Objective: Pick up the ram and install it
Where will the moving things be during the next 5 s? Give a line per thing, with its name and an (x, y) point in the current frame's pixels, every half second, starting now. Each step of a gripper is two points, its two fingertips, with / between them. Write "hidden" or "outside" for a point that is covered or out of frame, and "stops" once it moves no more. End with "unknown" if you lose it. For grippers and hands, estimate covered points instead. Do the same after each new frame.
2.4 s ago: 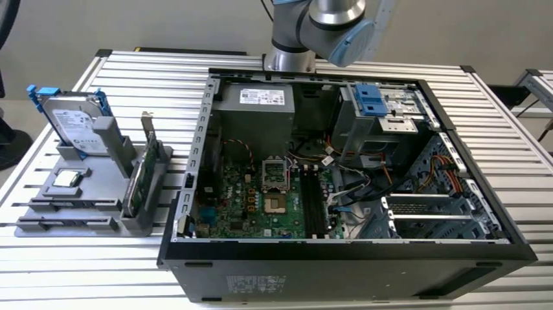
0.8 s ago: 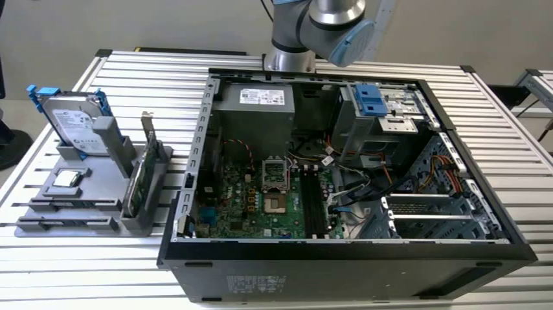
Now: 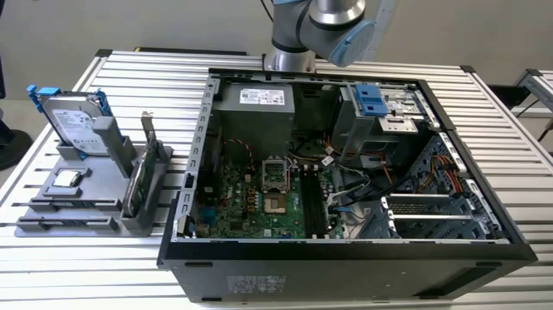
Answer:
gripper: (5, 143)/(5, 143) outside/(18, 112) outside/(18, 112) outside/(18, 112) outside/(18, 112) outside/(19, 114) outside/(20, 115) outside/(21, 116) outside/(23, 118) outside/(24, 120) outside/(25, 121)

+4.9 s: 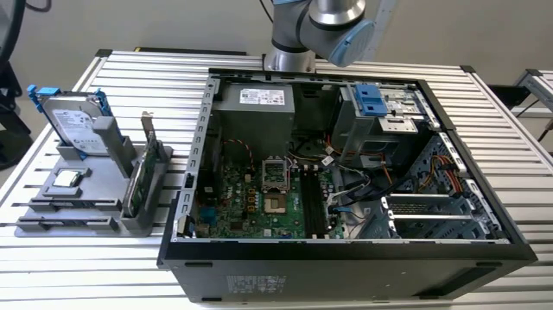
gripper: outside/(25, 121) outside/(26, 123) outside/(27, 124) outside/(28, 126) outside/(30, 128) outside/(31, 129) outside/(32, 131) outside/(33, 133) outside/(34, 134) stops

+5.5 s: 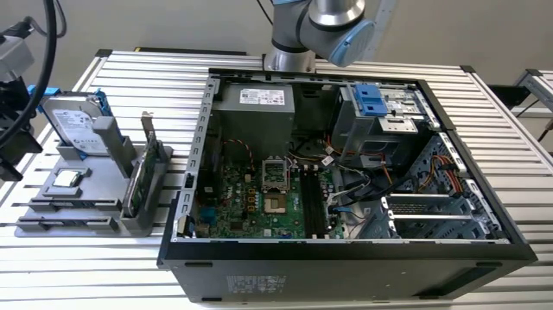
gripper: (1, 190)/(38, 139) (3, 192)/(39, 141) (6, 194)/(41, 143) (9, 196)/(43, 146) (11, 198)/(45, 148) (13, 199)/(46, 150) (15, 201)/(47, 151) (16, 202)/(48, 153) (18, 204)/(50, 154) stops

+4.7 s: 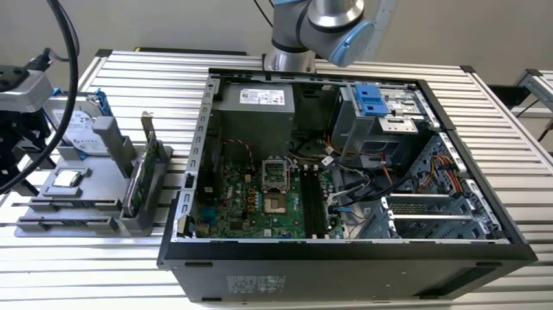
gripper: (20, 205)/(51, 156) (22, 207)/(52, 157) (23, 208)/(53, 158) (24, 209)/(55, 160) (26, 210)/(56, 161) (27, 211)/(57, 162) (29, 212)/(58, 164) (30, 213)/(59, 165) (32, 215)/(60, 166) stops

